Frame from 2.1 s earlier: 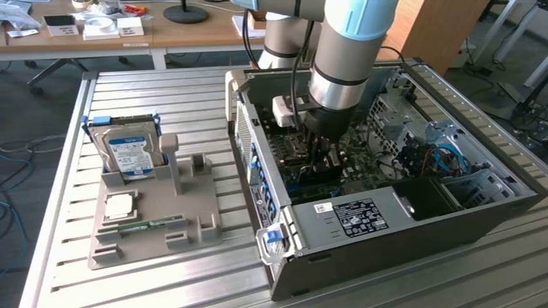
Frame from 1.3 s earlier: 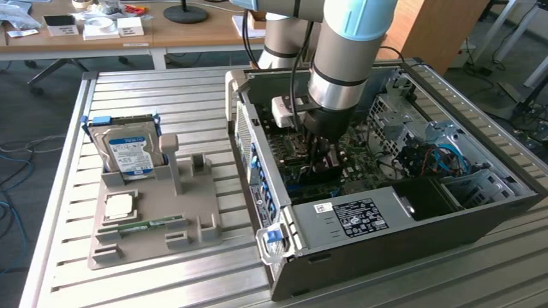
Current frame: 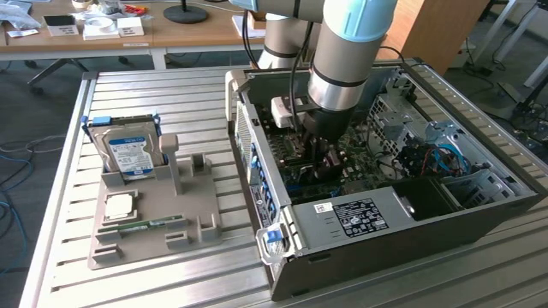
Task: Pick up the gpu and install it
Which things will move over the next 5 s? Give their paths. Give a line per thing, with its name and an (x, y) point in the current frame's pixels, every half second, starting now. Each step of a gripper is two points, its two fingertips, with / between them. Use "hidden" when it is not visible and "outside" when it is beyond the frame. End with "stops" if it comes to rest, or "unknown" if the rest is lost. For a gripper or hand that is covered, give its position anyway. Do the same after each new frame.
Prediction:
gripper: (306, 162)/(313, 178) (306, 159)/(315, 181) (306, 159)/(315, 181) (306, 158)/(315, 179) (307, 155)/(316, 177) (308, 152)/(317, 174) (308, 149)/(318, 171) (309, 147)/(318, 169) (310, 144)/(319, 166) (310, 141)/(320, 164) (311, 139)/(321, 161)

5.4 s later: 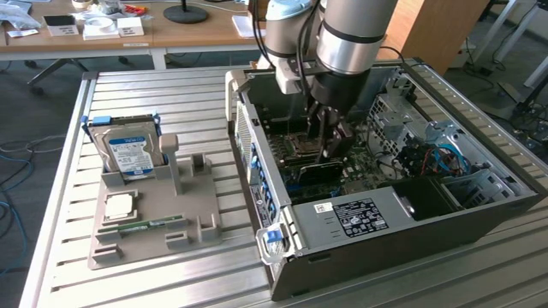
gripper: (312, 137)/(322, 160) (312, 136)/(322, 158) (312, 136)/(322, 158) (312, 136)/(322, 158) (312, 137)/(322, 157) (314, 143)/(319, 153) (316, 146)/(318, 150) stops

